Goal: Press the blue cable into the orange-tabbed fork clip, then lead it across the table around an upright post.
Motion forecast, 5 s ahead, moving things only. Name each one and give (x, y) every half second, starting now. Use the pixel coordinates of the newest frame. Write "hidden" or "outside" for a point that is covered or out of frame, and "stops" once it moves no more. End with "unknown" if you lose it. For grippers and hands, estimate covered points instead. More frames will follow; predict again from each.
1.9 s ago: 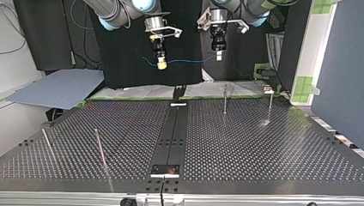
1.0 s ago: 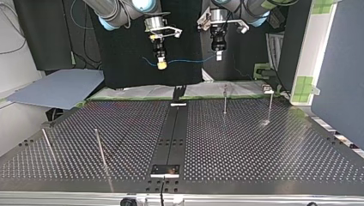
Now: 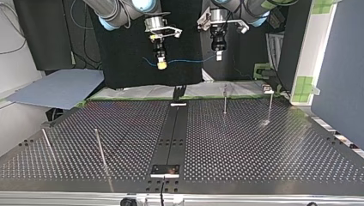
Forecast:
blue cable: (207, 59) (207, 59) (207, 59) (207, 59) (207, 59) (207, 59) (208, 57) (208, 58) (208, 59) (208, 64) (208, 68)
robot's left gripper: (219, 59) (219, 59) (219, 59) (219, 59) (219, 59) (219, 59) (219, 59) (223, 59) (225, 62) (230, 58) (232, 68)

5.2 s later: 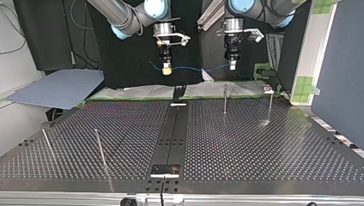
blue cable: (208, 70) (206, 74) (204, 78) (205, 77) (206, 77) (206, 80) (207, 85) stops
robot's left gripper: (233, 69) (232, 75) (230, 77) (227, 72) (227, 74) (233, 80) (235, 87) (236, 88) (238, 90) (241, 88) (240, 84)
robot's right gripper: (168, 71) (163, 76) (157, 80) (161, 79) (163, 78) (162, 80) (162, 83) stops

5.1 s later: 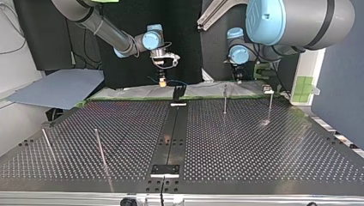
blue cable: (208, 86) (208, 83) (208, 85) (207, 87) (207, 87) (207, 87) (206, 85) (206, 86) (206, 89) (206, 92) (206, 94)
robot's left gripper: (240, 83) (239, 76) (238, 79) (239, 84) (239, 83) (240, 91) (240, 92) (241, 95) (241, 95) (240, 100) (242, 101)
robot's right gripper: (164, 83) (164, 83) (164, 84) (163, 83) (163, 84) (162, 84) (161, 84) (160, 86) (160, 86) (157, 89) (157, 91)

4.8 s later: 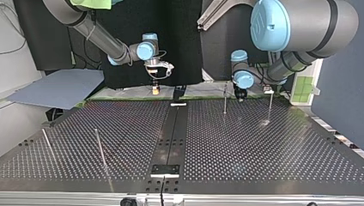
robot's left gripper: (241, 101) (241, 98) (237, 92) (236, 91) (236, 81) (238, 78) (231, 82) (230, 83) stops

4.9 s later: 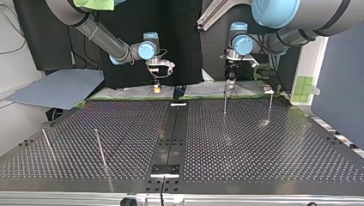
blue cable: (206, 93) (208, 93) (209, 93) (209, 93) (209, 93) (209, 94) (209, 95) (209, 95) (208, 95) (206, 95) (199, 96)
robot's left gripper: (230, 85) (227, 84) (219, 80) (218, 86) (217, 90) (212, 94) (213, 102) (213, 101) (212, 100) (207, 99) (195, 99)

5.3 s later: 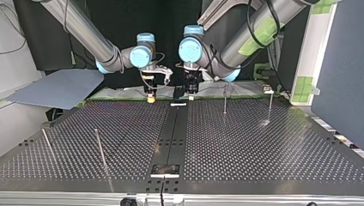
blue cable: (195, 96) (193, 101) (192, 107) (189, 113) (180, 125) (169, 137) (161, 142) (151, 145) (144, 147) stops
robot's left gripper: (192, 99) (194, 107) (195, 111) (192, 119) (190, 132) (180, 145) (167, 151) (154, 155) (141, 150) (139, 153) (136, 155)
robot's right gripper: (152, 98) (148, 105) (142, 114) (128, 124) (102, 132) (76, 135) (66, 137) (53, 140) (35, 143) (51, 145) (52, 147)

